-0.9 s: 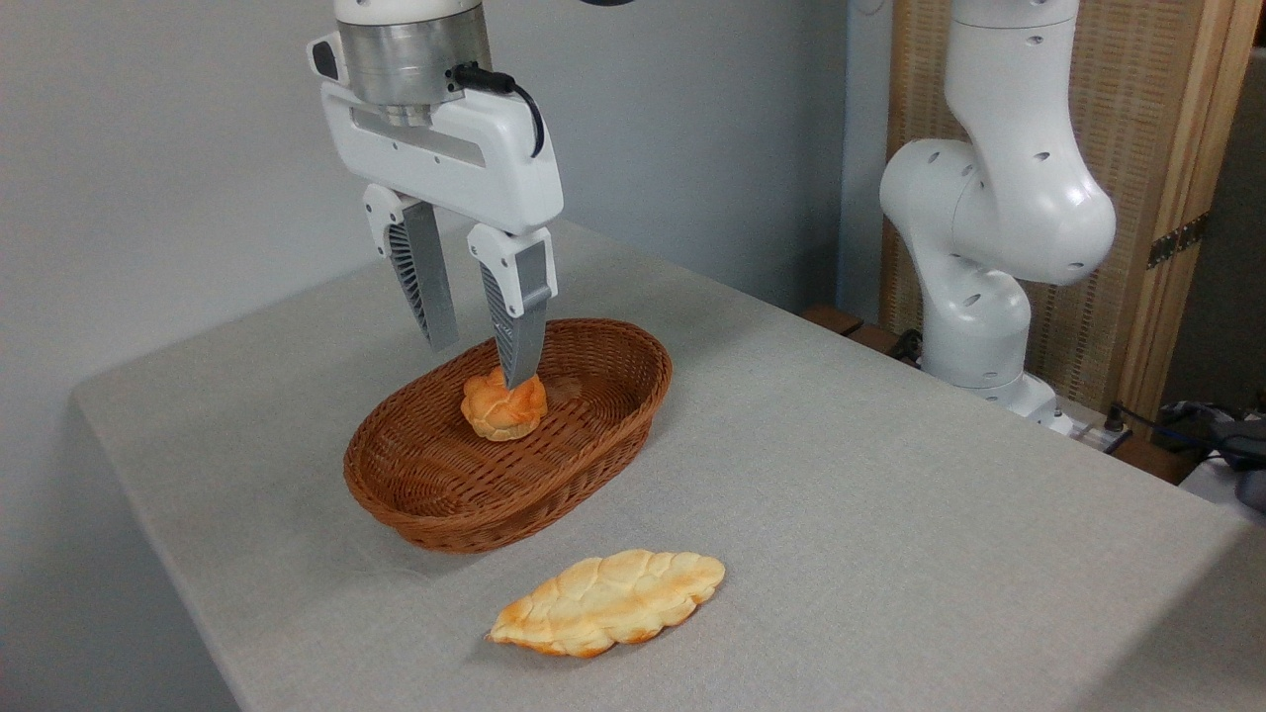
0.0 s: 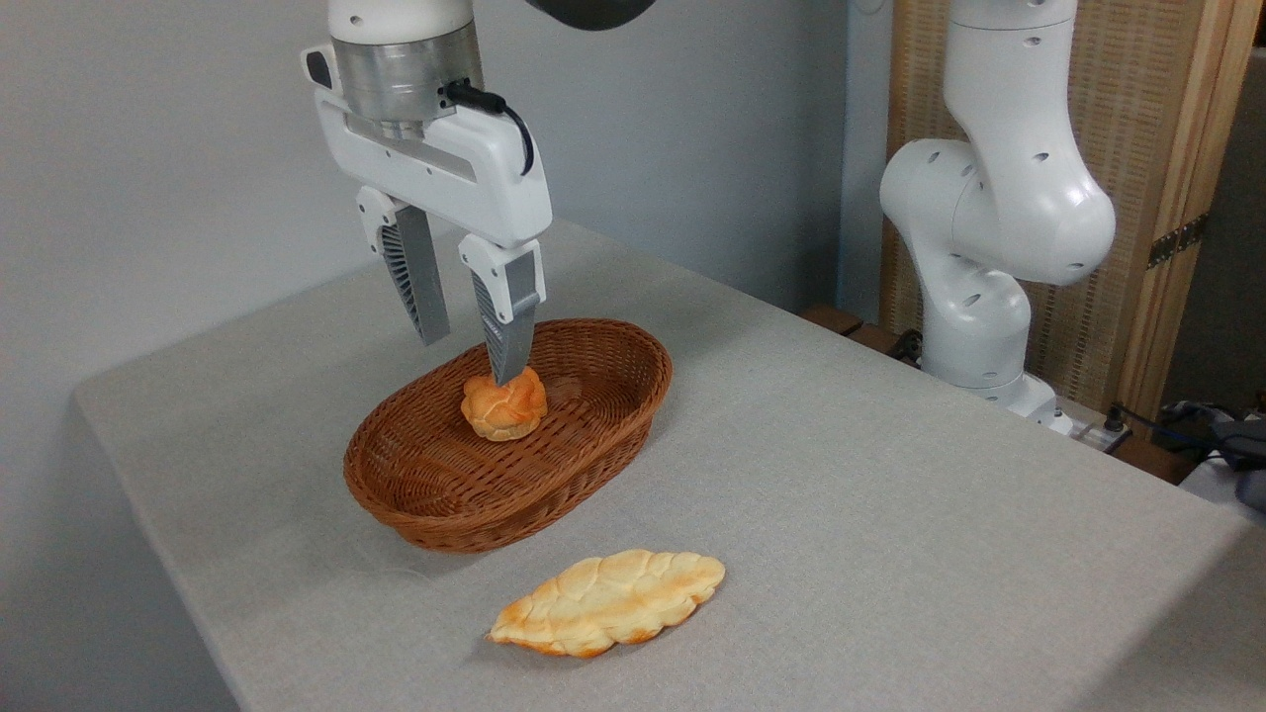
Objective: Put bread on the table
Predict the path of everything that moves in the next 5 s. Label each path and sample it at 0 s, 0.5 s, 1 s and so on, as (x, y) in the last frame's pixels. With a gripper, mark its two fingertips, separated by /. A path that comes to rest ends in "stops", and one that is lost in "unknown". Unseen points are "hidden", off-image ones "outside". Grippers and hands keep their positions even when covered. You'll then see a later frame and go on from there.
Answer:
round orange bread bun: (504, 403) (504, 403) (504, 403) (501, 403) (500, 402) (517, 391) (553, 374) (591, 380) (628, 386) (656, 409) (670, 459)
robot gripper: (435, 342)/(504, 384) (459, 359)/(511, 399) (481, 378)/(521, 414) (491, 392)/(531, 426) (492, 399)/(523, 425) (511, 392)/(528, 407) (547, 377)/(561, 394) (584, 386)/(598, 403) (621, 394)/(635, 413) (621, 389)/(643, 412) (567, 361)/(609, 393)

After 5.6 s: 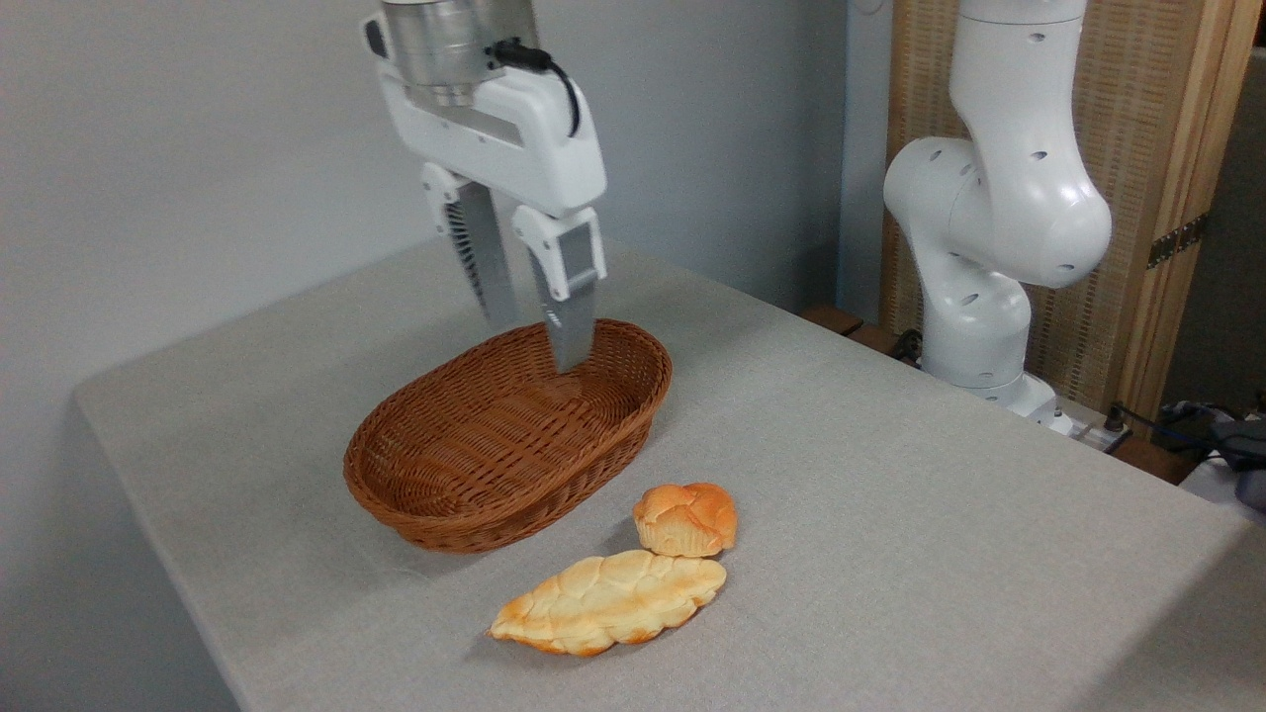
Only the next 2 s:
robot gripper: (502, 328)/(568, 370) (460, 327)/(528, 368) stops

